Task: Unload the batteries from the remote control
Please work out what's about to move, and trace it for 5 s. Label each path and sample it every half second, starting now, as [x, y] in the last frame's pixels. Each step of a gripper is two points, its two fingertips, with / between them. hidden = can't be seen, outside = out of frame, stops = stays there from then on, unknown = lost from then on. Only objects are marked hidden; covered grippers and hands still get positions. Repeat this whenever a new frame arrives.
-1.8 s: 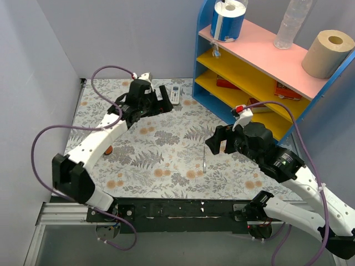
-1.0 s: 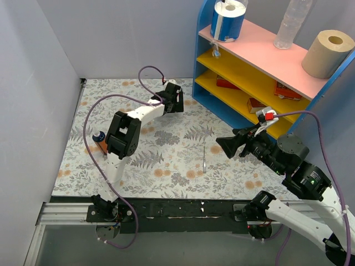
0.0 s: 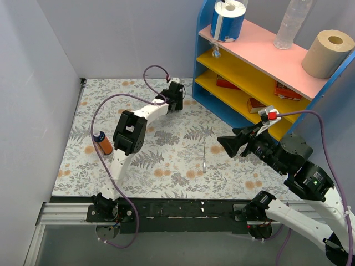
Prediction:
grey and white remote control: hidden [172, 112] [172, 134] [174, 147] [177, 151] [178, 152] [178, 154] [176, 157] [178, 161] [182, 163] [184, 164]
robot's left gripper: [168, 106]/[177, 106] [164, 127]/[173, 125] [165, 147]/[173, 145] [164, 157]/[172, 157] [168, 160]/[175, 160] [169, 160]/[176, 161] [170, 160]/[176, 161] [167, 152]/[177, 154] [167, 144]/[177, 148] [173, 152]/[179, 157] [177, 157]/[179, 159]
robot's right gripper: [217, 137]/[231, 129] [214, 142]/[228, 136] [204, 145]/[215, 137] [193, 156]/[199, 141] [184, 158]/[185, 143] [179, 157]/[178, 146] [180, 157]/[180, 152] [179, 160]/[178, 155] [179, 166]/[180, 161] [184, 165]/[184, 160] [184, 169]/[184, 165]

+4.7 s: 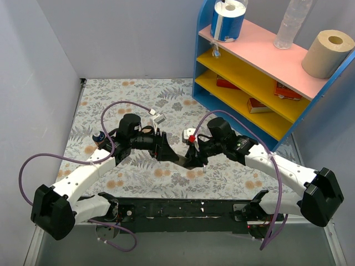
grey and white remote control: [184, 162] [184, 166] [184, 156] [184, 145] [182, 145] [180, 148] [175, 159] [171, 168] stops
small grey battery cover: [181, 161] [182, 165] [182, 155] [182, 145] [180, 146] [178, 148] [174, 161] [170, 170] stops
robot's left gripper: [174, 153]/[179, 158] [177, 158]/[179, 160] [175, 152]/[178, 152] [174, 141]/[176, 140] [173, 142]/[174, 140] [169, 150]/[170, 148] [165, 161]/[167, 159] [163, 169]/[165, 166] stops
robot's right gripper: [183, 165]/[183, 161] [185, 168]/[184, 164] [190, 150]/[193, 142] [196, 136]/[202, 134] [197, 135]/[202, 135] [195, 141]/[204, 137] [178, 160]/[186, 152] [171, 168]/[180, 161] [167, 172]/[176, 165] [167, 171]/[175, 165] [166, 172]/[174, 168]

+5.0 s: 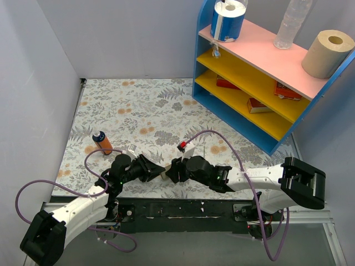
small grey battery cover: [168, 171] [168, 171] [168, 171] [168, 171] hidden hidden hidden hidden hidden hidden [181, 177]
robot's right gripper: [166, 172]/[174, 168] [166, 171]/[174, 167] [165, 173]/[173, 169] [166, 172]/[173, 168] [164, 171]/[171, 168] [164, 170]/[171, 166] [165, 170]/[172, 166] [169, 169]/[176, 165] [174, 167]/[181, 163] [189, 167]/[197, 164] [190, 165]/[198, 162]

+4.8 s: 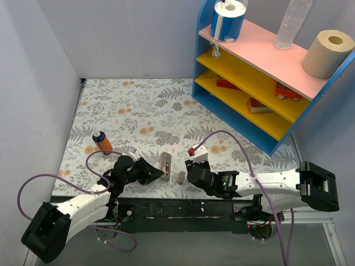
thin clear-handled screwdriver: hidden hidden hidden [191, 154] [179, 159] [176, 159] [175, 158] [176, 159] [175, 158] [175, 156] [180, 150]
robot's left gripper: [161, 174]/[163, 172] [159, 177]/[163, 172] [156, 173]/[166, 162] [156, 151]/[170, 144] [167, 152]/[175, 149] [171, 156]/[175, 154] [174, 154]/[175, 154] [172, 153]/[172, 153] [171, 153]/[171, 152] [168, 151]/[169, 150] [165, 158]/[169, 148]
robot's right gripper: [188, 167]/[197, 163] [196, 165]/[204, 163] [203, 169]/[210, 168] [206, 168]/[206, 168] [185, 167]/[185, 167] [183, 168]/[183, 168] [181, 169]/[185, 164] [182, 170]/[186, 159] [179, 166]/[183, 157] [177, 160]/[180, 154] [181, 150]/[182, 149]

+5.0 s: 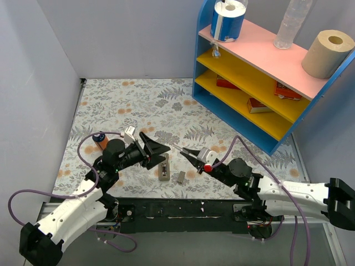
thin clear-handled screwdriver: [180, 149] [178, 139] [166, 150] hidden hidden hidden hidden hidden hidden [177, 169] [178, 168]
robot's left gripper: [165, 157]/[170, 147] [154, 140]/[166, 132] [150, 153]/[158, 146] [150, 160]/[157, 155] [154, 164]/[159, 159] [156, 165]/[161, 161] [159, 169]/[162, 166] [159, 169]/[162, 166] [159, 168]/[162, 166] [159, 168]/[162, 166] [159, 168]/[166, 162]
robot's right gripper: [181, 149]/[182, 148] [189, 143]/[189, 142] [184, 152]/[184, 150] [177, 165]/[177, 164] [173, 166]/[173, 165] [173, 166]/[172, 165] [171, 166]/[171, 165] [175, 167]/[175, 166] [178, 167]/[178, 166] [180, 168]/[180, 166] [182, 168]/[182, 167]

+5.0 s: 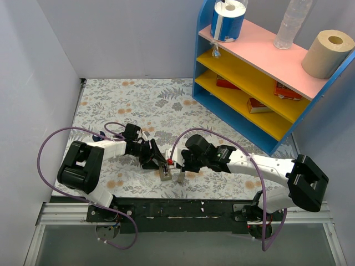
thin clear-handled screwdriver: [179, 168] [180, 168] [181, 168] [182, 167] [182, 167] [182, 167] [183, 167] [182, 167] [184, 161] [191, 148] hidden
small dark battery: [165, 169] [165, 168] [166, 168] [166, 168] [166, 167] [166, 167] [166, 167] [166, 167] hidden [198, 157] [203, 154]
robot's left gripper: [159, 168]/[166, 162] [160, 165]/[164, 162] [161, 165]/[165, 162] [161, 165]/[166, 161] [162, 163]/[165, 160] [162, 163]/[165, 160] [162, 163]/[165, 160] [162, 163]/[165, 160] [162, 162]/[165, 159] [159, 160]/[166, 155] [158, 165]/[166, 161]
robot's right gripper: [182, 168]/[182, 167] [183, 168]/[183, 167] [186, 168]/[186, 167] [186, 169]/[186, 168] [186, 169]/[186, 168] [187, 169]/[188, 168] [188, 169]/[188, 167] [189, 169]/[190, 168] [190, 164]/[190, 163] [202, 151]/[203, 150] [219, 153]/[220, 152]

